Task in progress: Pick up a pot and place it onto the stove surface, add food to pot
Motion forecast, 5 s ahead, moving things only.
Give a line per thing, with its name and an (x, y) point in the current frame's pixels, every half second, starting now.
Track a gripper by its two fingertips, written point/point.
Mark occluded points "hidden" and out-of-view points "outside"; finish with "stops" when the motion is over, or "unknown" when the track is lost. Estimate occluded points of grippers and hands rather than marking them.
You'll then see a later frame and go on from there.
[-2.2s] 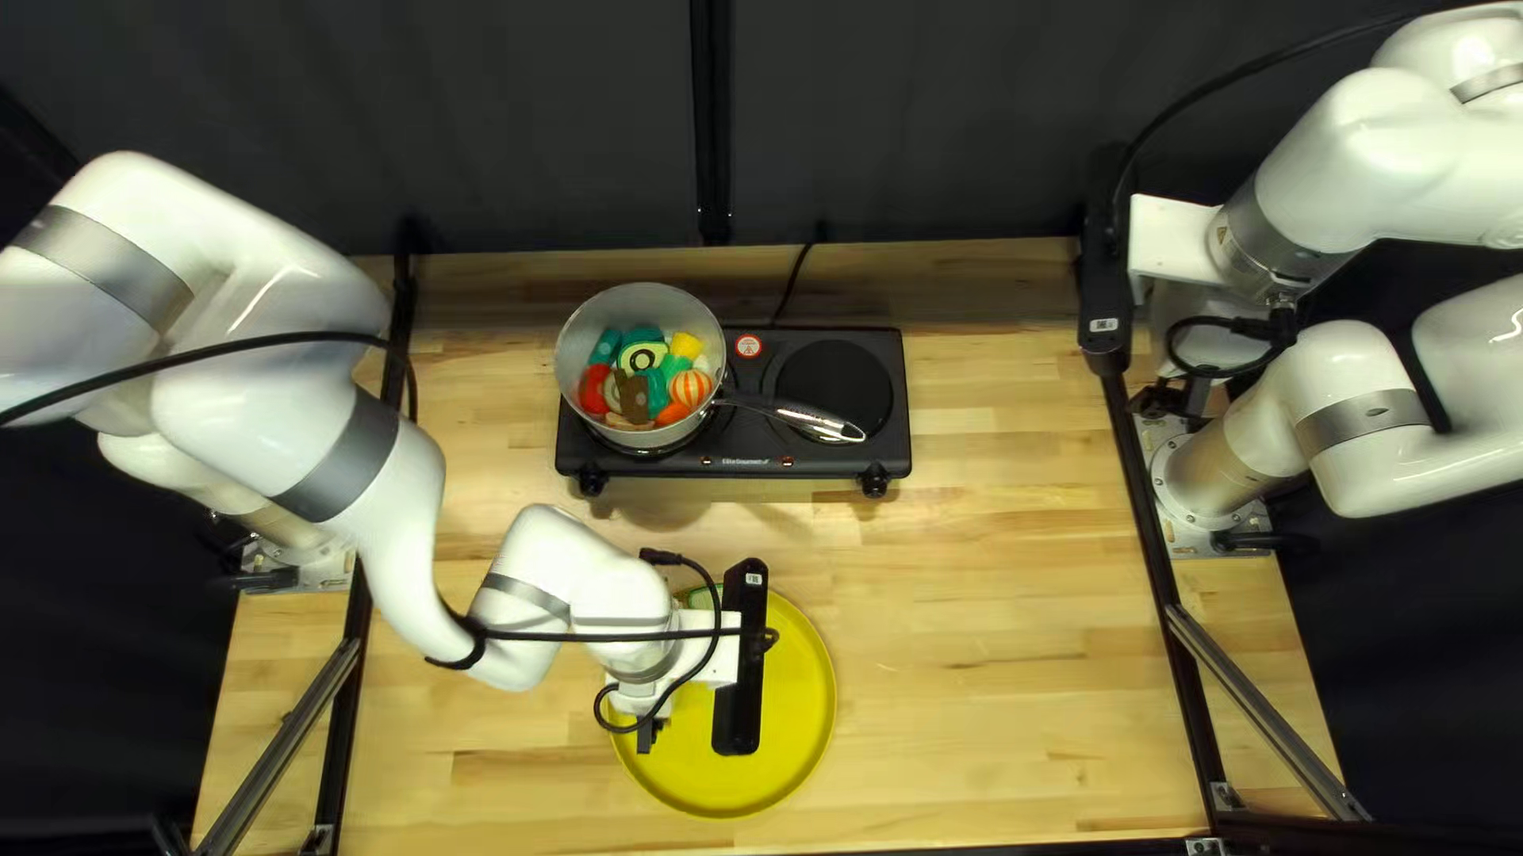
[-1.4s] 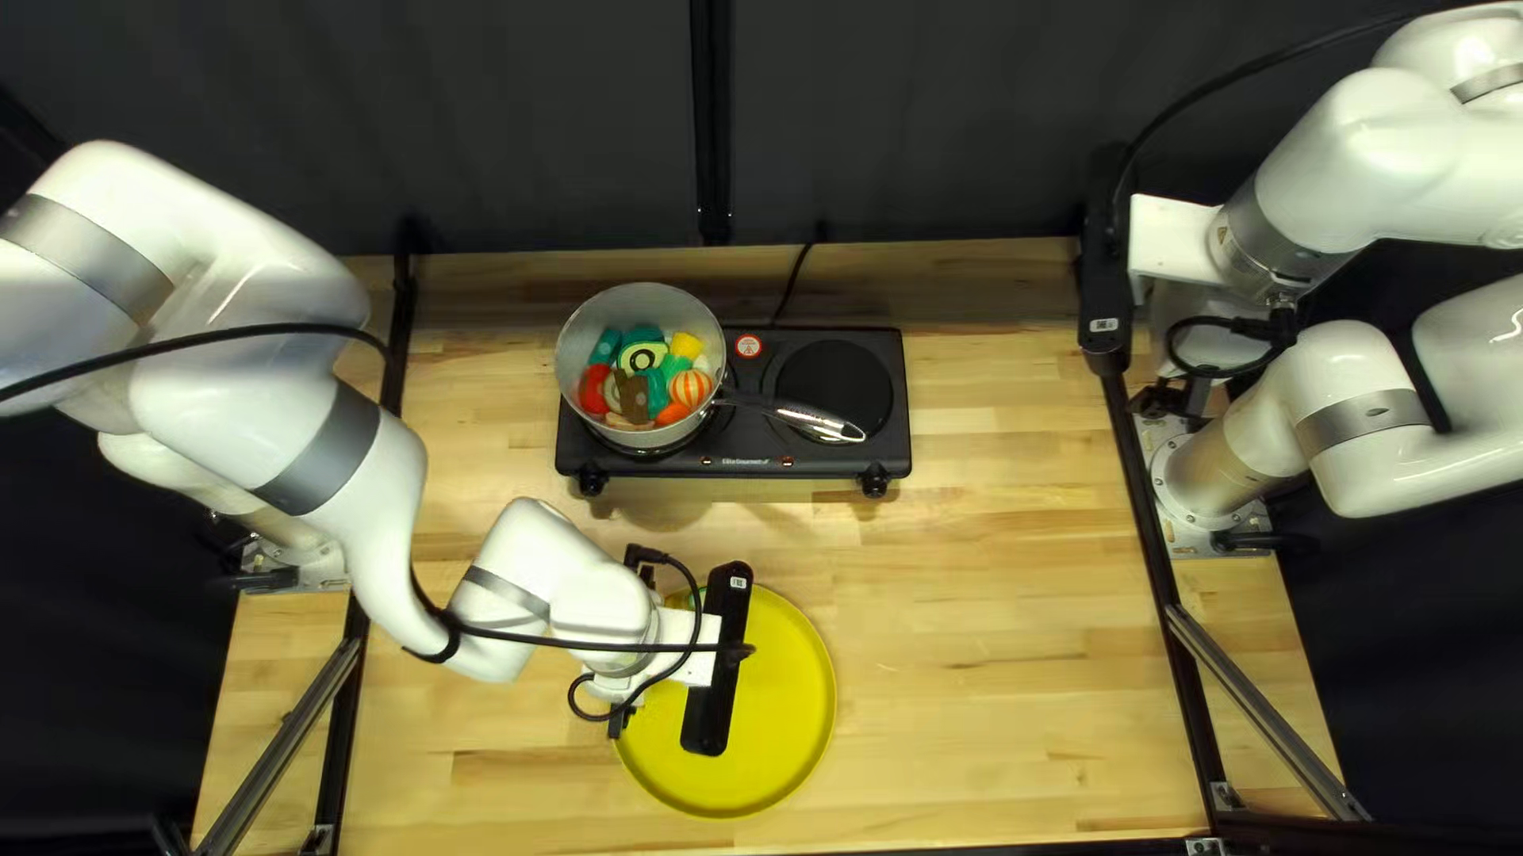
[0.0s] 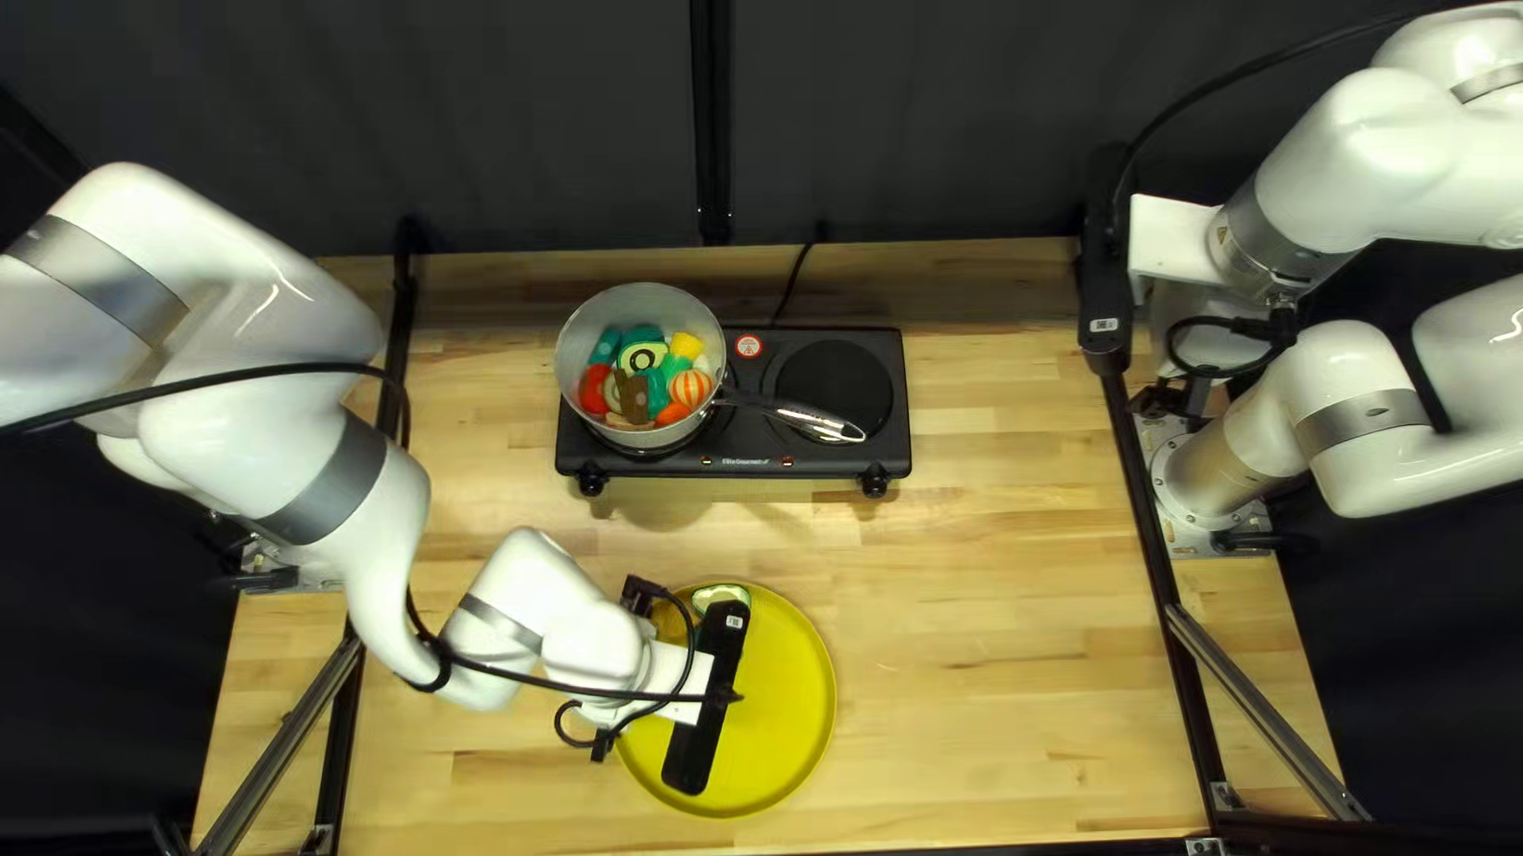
small orange toy fruit: hidden hidden hidden hidden hidden (647, 445) hidden hidden (647, 354) hidden (650, 354)
left gripper: (631, 711)/(654, 623) (628, 709)/(654, 625) (635, 684)/(648, 647) (635, 682)/(647, 649) (640, 619)/(652, 585) (633, 459)/(645, 428) (623, 380)/(638, 349) (619, 358)/(633, 327) (612, 374)/(644, 299) (617, 488)/(646, 400) (615, 699)/(645, 602)

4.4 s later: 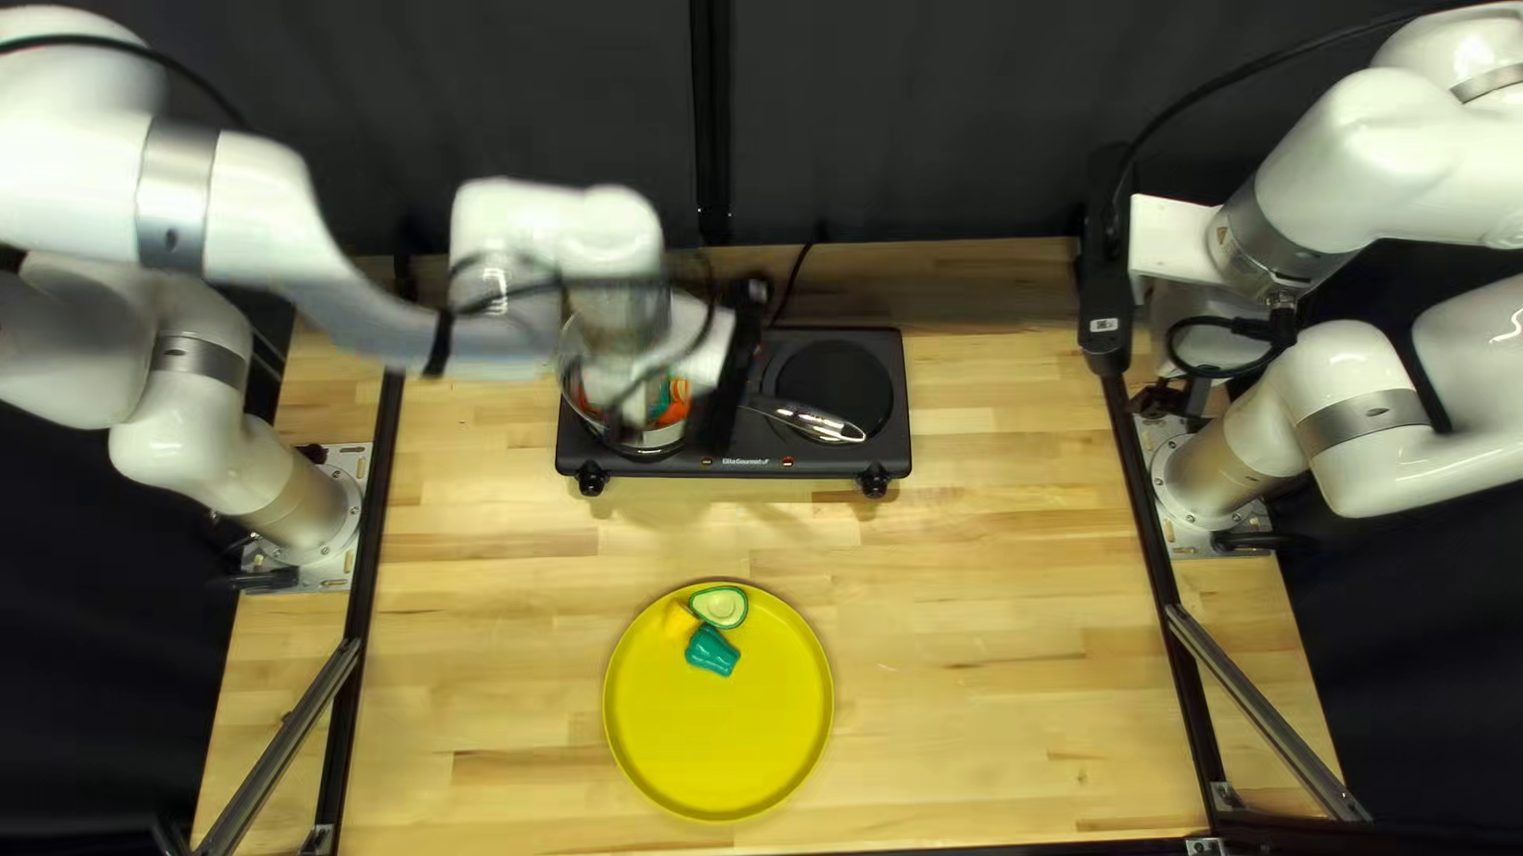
left gripper: (619, 438)/(647, 352) (612, 691)/(640, 594) (631, 690)/(669, 594) (639, 683)/(697, 604) (640, 674)/(708, 609) (643, 663)/(710, 603) (659, 646)/(695, 614) (664, 642)/(690, 618) (664, 602)/(690, 578) (629, 462)/(654, 439) (609, 377)/(638, 351)

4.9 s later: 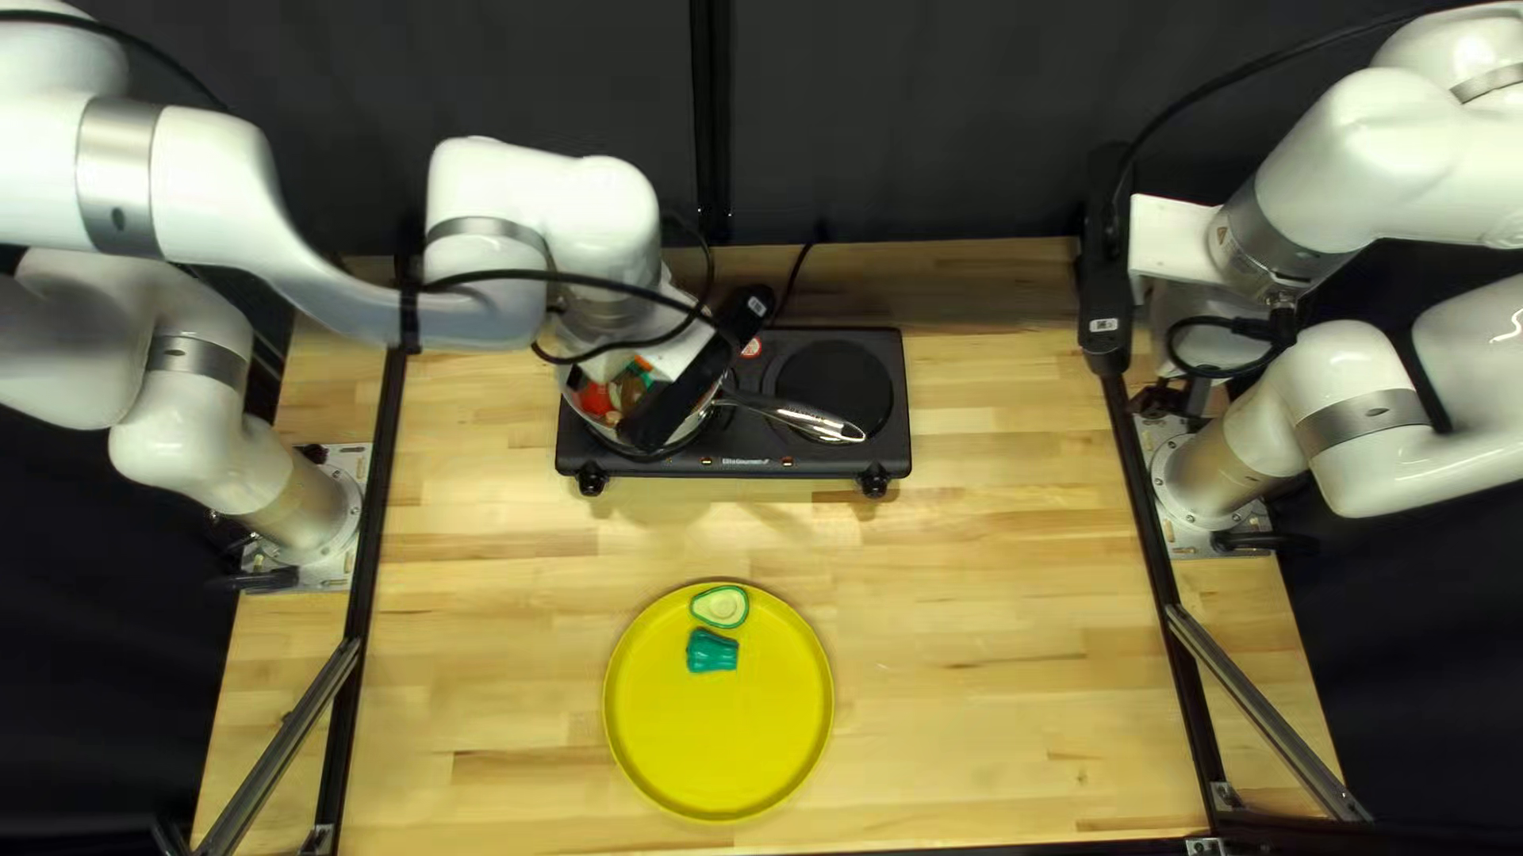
left gripper: (612, 376)/(635, 354) (602, 382)/(645, 342) (592, 388)/(655, 329) (610, 480)/(657, 401) (640, 584)/(666, 491) (675, 654)/(693, 561) (701, 706)/(714, 613) (692, 715)/(716, 623) (687, 709)/(710, 619) (679, 695)/(700, 607) (672, 681)/(691, 595)

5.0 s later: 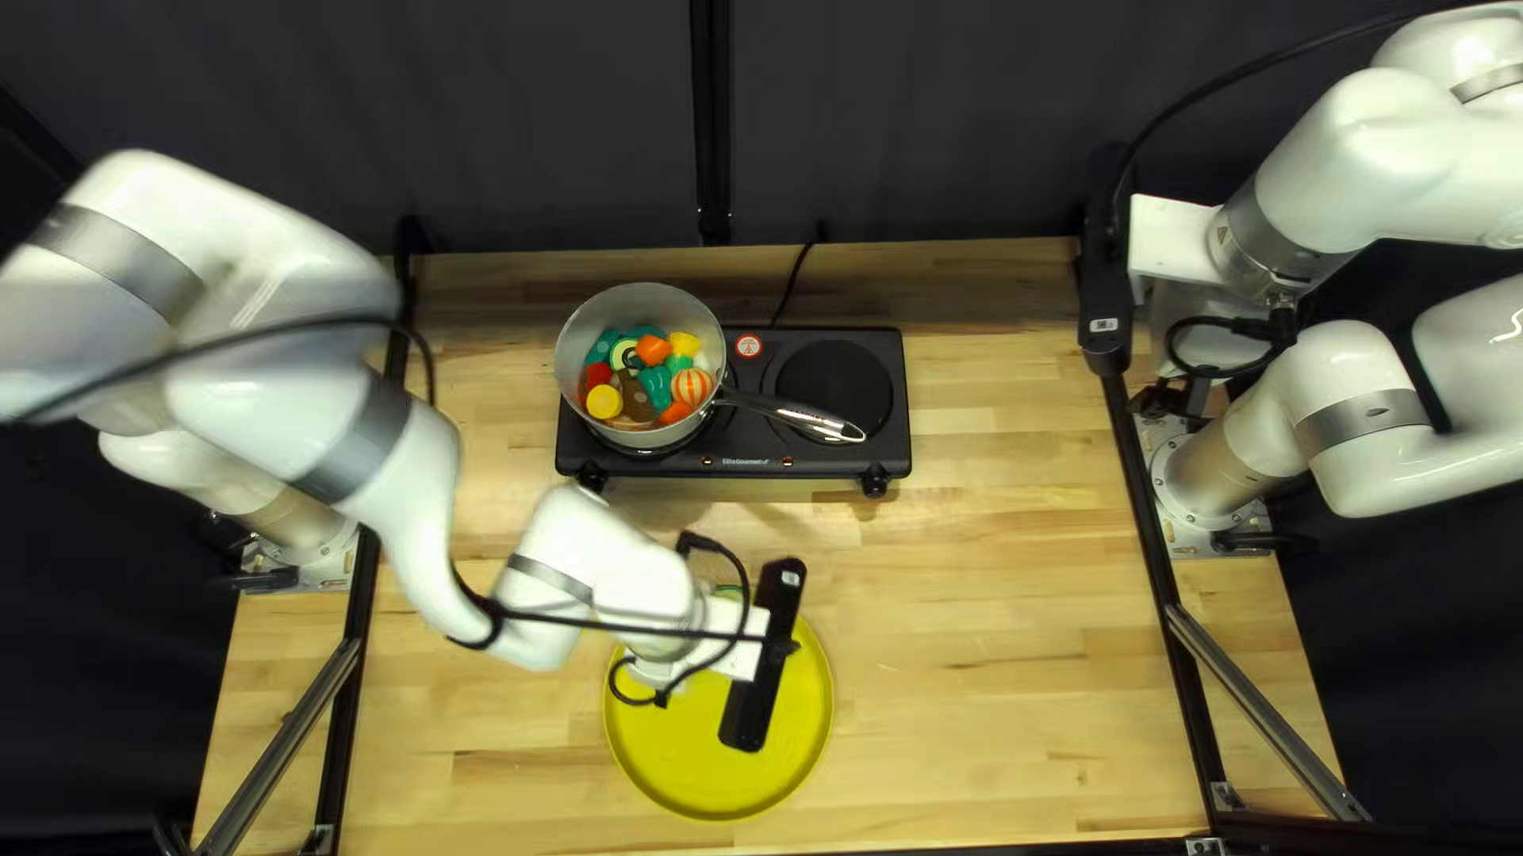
left gripper: (671, 680)/(690, 594) (648, 632)/(671, 539) (677, 725)/(708, 631) (659, 745)/(703, 656) (645, 724)/(696, 645) (634, 705)/(688, 631) (626, 689)/(682, 619) (624, 681)/(679, 614) (630, 670)/(672, 622) (631, 663)/(667, 622) (627, 598)/(658, 556)

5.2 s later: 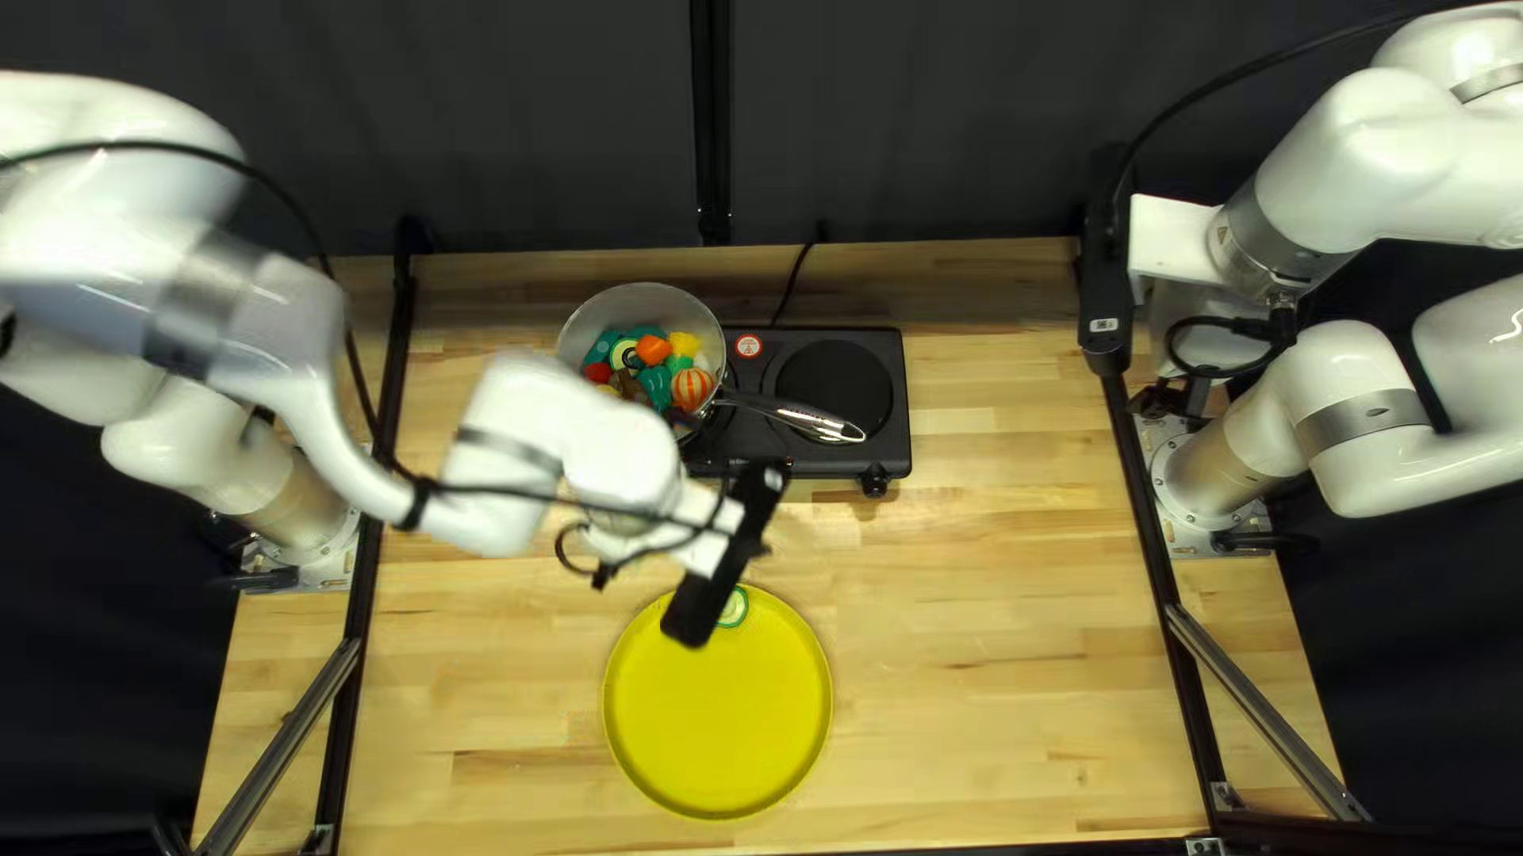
left gripper: (626, 566)/(654, 523) (599, 411)/(634, 351) (610, 434)/(649, 357) (645, 550)/(677, 467) (679, 666)/(705, 577) (686, 687)/(711, 598) (684, 677)/(710, 589) (686, 682)/(710, 594) (689, 685)/(709, 597) (689, 675)/(707, 587) (690, 668)/(707, 580)

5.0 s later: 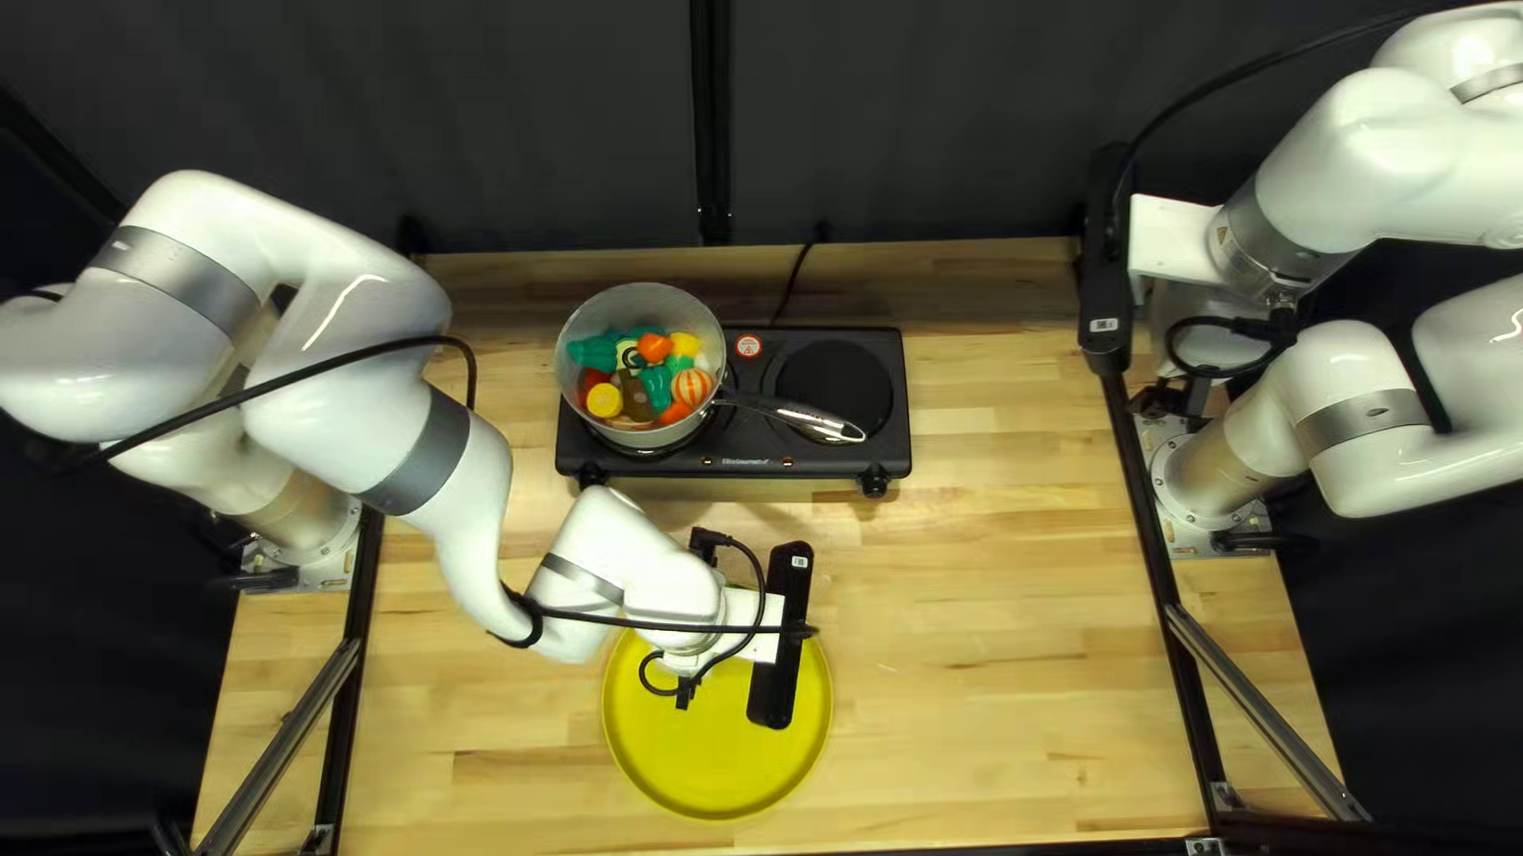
toy avocado half: hidden hidden hidden hidden hidden hidden hidden hidden hidden (650, 376) (671, 402)
left gripper: (690, 668)/(707, 580) (690, 666)/(707, 578) (690, 666)/(707, 578) (695, 644)/(704, 597) (695, 640)/(704, 602) (679, 602)/(687, 564) (642, 515)/(648, 477) (628, 454)/(633, 417) (625, 405)/(630, 369) (622, 393)/(630, 329) (621, 404)/(631, 319)

